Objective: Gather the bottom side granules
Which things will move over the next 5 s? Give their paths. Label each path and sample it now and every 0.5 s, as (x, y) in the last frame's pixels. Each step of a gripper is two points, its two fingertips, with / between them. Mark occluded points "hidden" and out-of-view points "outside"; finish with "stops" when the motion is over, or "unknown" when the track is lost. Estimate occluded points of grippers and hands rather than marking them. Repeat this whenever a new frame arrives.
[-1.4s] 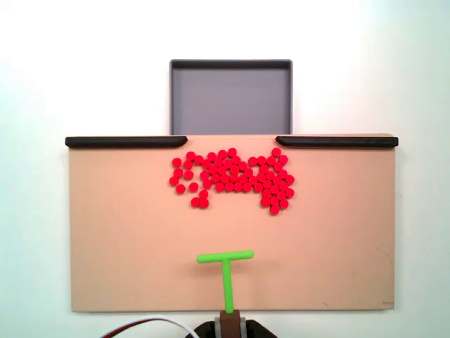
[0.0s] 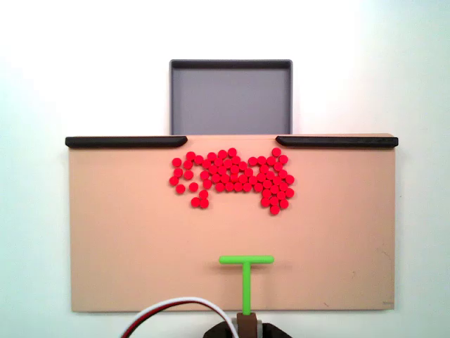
green T-shaped pusher: (247, 292) (248, 292) (246, 292) (266, 294) (280, 275) (280, 261) (276, 254) (274, 253) (272, 245) (270, 236) (269, 230)
black robot gripper: (234, 320)/(260, 320) (236, 320)/(262, 321) (233, 320)/(259, 321) (256, 323)/(281, 324) (269, 302)/(294, 303) (269, 286)/(292, 288) (264, 279)/(288, 281) (262, 276)/(285, 279) (259, 268)/(283, 270) (257, 259)/(282, 261) (257, 253)/(281, 255)

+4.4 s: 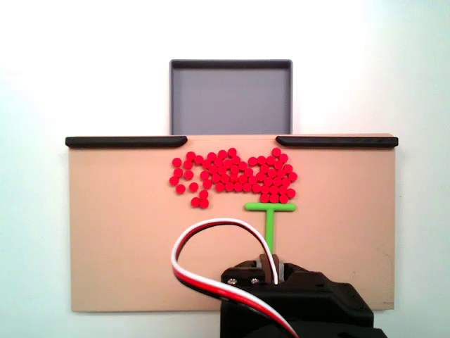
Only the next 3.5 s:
green T-shaped pusher: (270, 237) (269, 231) (269, 227) (262, 242) (252, 280) (236, 283) (224, 286) (219, 287)
black robot gripper: (257, 261)/(282, 263) (257, 254)/(282, 256) (256, 250)/(281, 253) (249, 266)/(274, 269) (239, 307)/(265, 310) (222, 311)/(249, 312) (212, 315)/(238, 315) (207, 317)/(233, 317)

